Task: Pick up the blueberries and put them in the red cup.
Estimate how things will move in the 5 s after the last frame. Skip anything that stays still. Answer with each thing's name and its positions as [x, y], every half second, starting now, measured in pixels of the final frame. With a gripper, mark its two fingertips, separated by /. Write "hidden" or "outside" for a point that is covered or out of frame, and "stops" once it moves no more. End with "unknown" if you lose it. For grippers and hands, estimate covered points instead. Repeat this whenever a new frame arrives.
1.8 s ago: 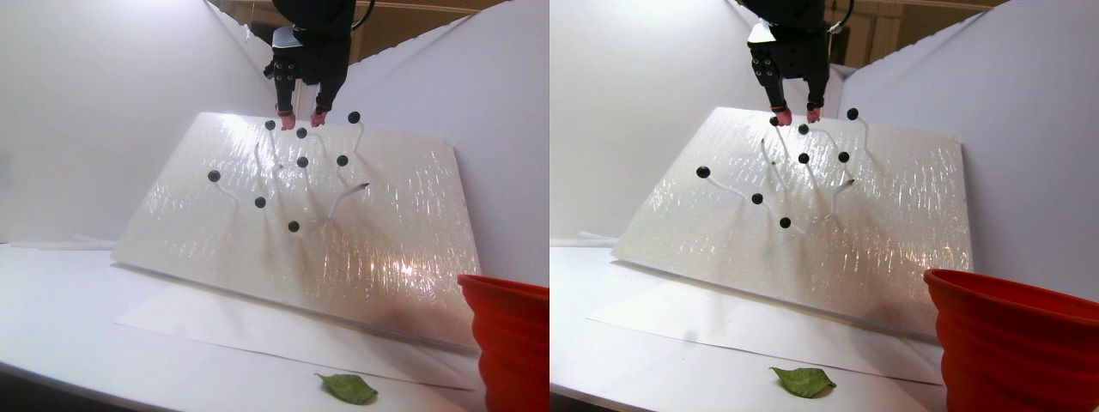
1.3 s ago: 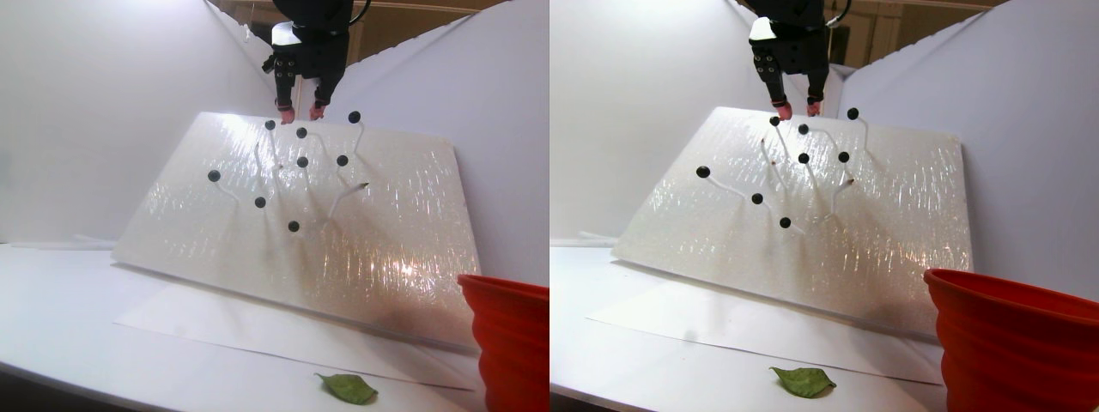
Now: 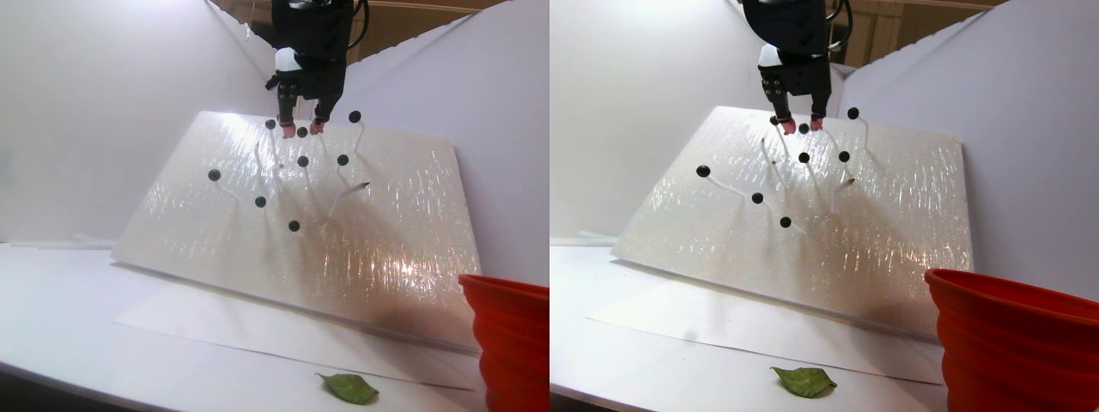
dark blueberry: [302, 132] [302, 132] [302, 132] [303, 132] [306, 131] [306, 133] [309, 129] [328, 130] [361, 136] [395, 128] [435, 131]
black gripper with pink fingertips: [288, 132]/[316, 130] [288, 134]/[316, 130] [291, 134]/[317, 130] [293, 134]/[316, 130] [295, 135]/[316, 131] [295, 136]/[317, 133] [297, 131]/[319, 127] [315, 133]/[338, 127] [347, 139]/[373, 133] [381, 133]/[408, 124] [418, 136]/[450, 127]

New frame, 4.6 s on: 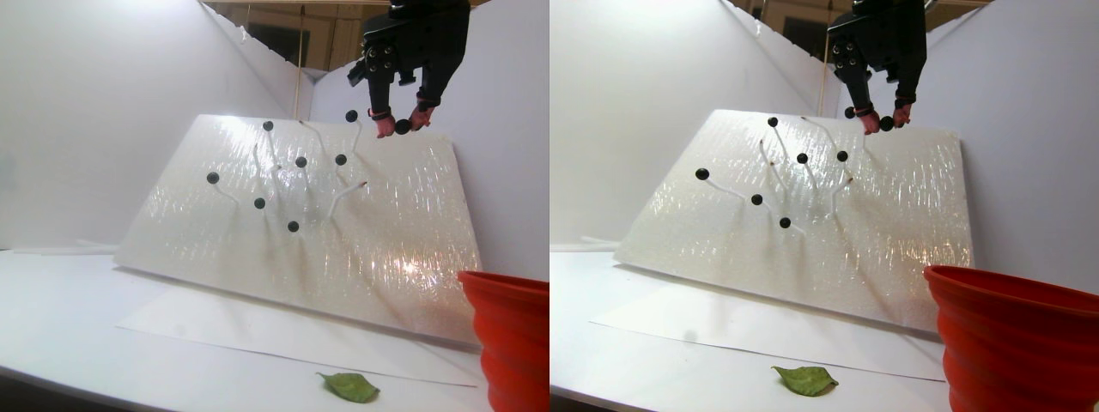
dark blueberry: [402, 125] [443, 132] [491, 129] [513, 127] hidden hidden hidden hidden hidden hidden hidden
black gripper with pink fingertips: [388, 130]/[416, 122] [426, 137]/[459, 129] [471, 135]/[509, 123] [492, 137]/[535, 124] [475, 141]/[520, 130] [434, 139]/[476, 130] [394, 137]/[432, 130] [371, 125]/[405, 121] [359, 108]/[391, 104] [351, 100]/[381, 96] [347, 104]/[377, 99]

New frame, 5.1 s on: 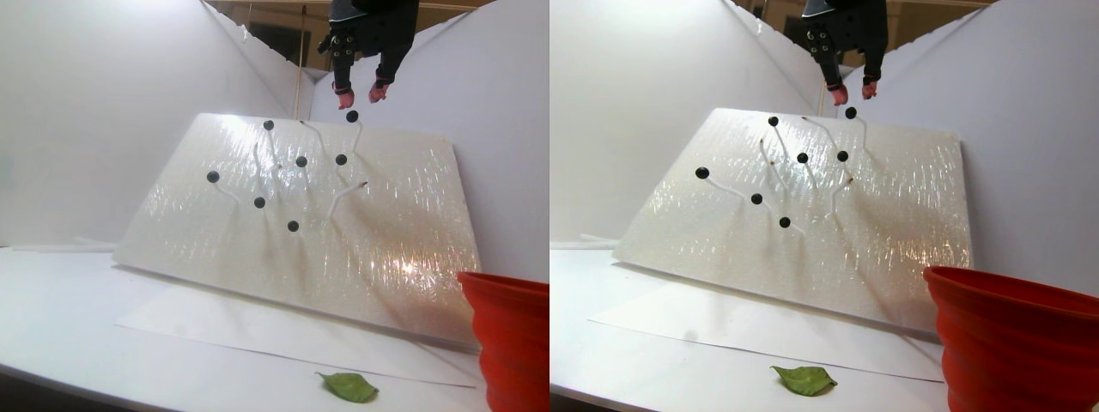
dark blueberry: [352, 117] [352, 117] [352, 117] [352, 117] [352, 117] [352, 116] [352, 116] [352, 118] [352, 112] [372, 117] [410, 120]
black gripper with pink fingertips: [347, 105]/[376, 100] [341, 113]/[368, 108] [338, 112]/[366, 107] [338, 117]/[366, 113] [338, 121]/[364, 115] [340, 118]/[363, 113] [342, 119]/[364, 114] [342, 122]/[364, 117] [340, 114]/[363, 109] [358, 120]/[384, 113] [394, 125]/[425, 115]

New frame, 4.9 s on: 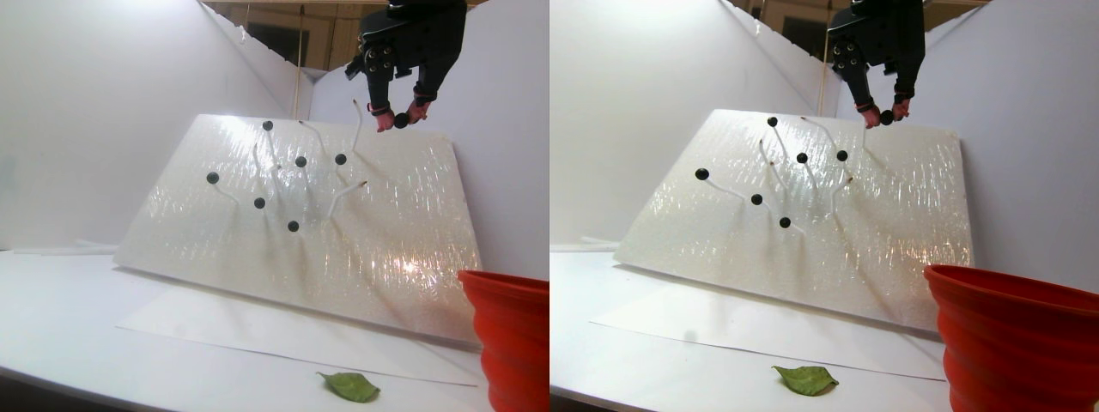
dark blueberry: [402, 120] [444, 119] [486, 118] [512, 117] hidden hidden hidden hidden hidden hidden hidden
black gripper with pink fingertips: [386, 125]/[416, 115] [427, 125]/[460, 113] [467, 124]/[505, 111] [488, 127]/[530, 113] [480, 135]/[525, 122] [463, 138]/[508, 127] [411, 130]/[451, 122] [372, 134]/[407, 128] [348, 136]/[380, 131] [344, 136]/[375, 131] [340, 137]/[370, 132]

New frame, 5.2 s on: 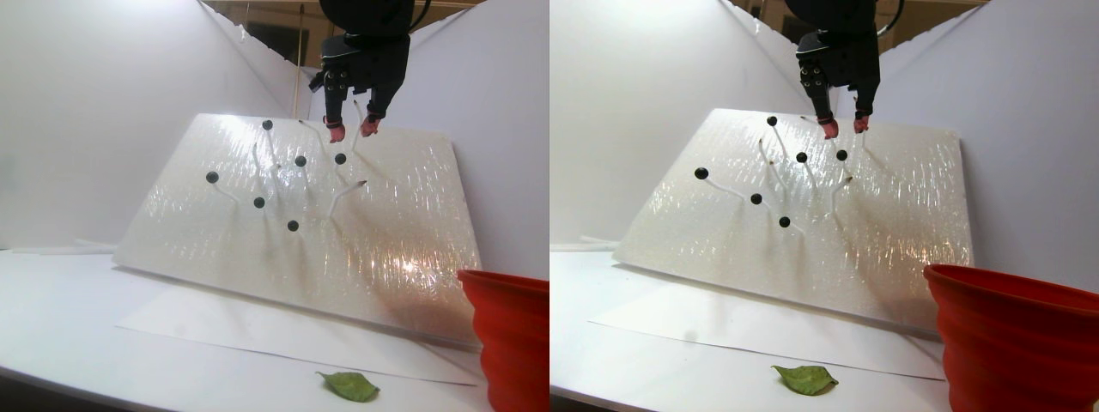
black gripper with pink fingertips: [338, 137]/[368, 132] [335, 146]/[364, 141] [328, 151]/[357, 144] [326, 158]/[354, 151] stops

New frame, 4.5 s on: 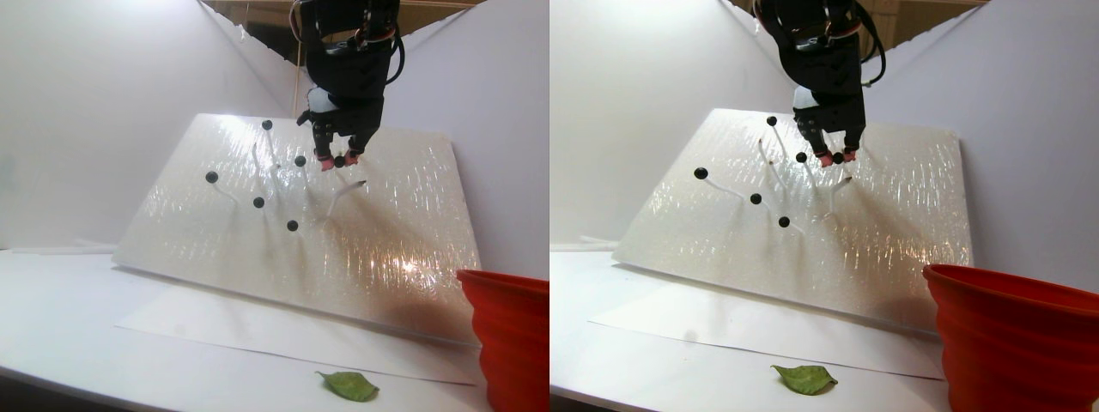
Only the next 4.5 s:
dark blueberry: [338, 161] [338, 160] [351, 154] [373, 151] [410, 150] [446, 150] [481, 171] [515, 206] hidden hidden
black gripper with pink fingertips: [328, 165]/[350, 160] [328, 163]/[350, 158] [340, 158]/[363, 151] [360, 155]/[386, 147] [394, 155]/[424, 146] [428, 156]/[462, 145] [458, 160]/[498, 149] [486, 167]/[532, 156] [465, 154]/[512, 142] [422, 146]/[464, 136]

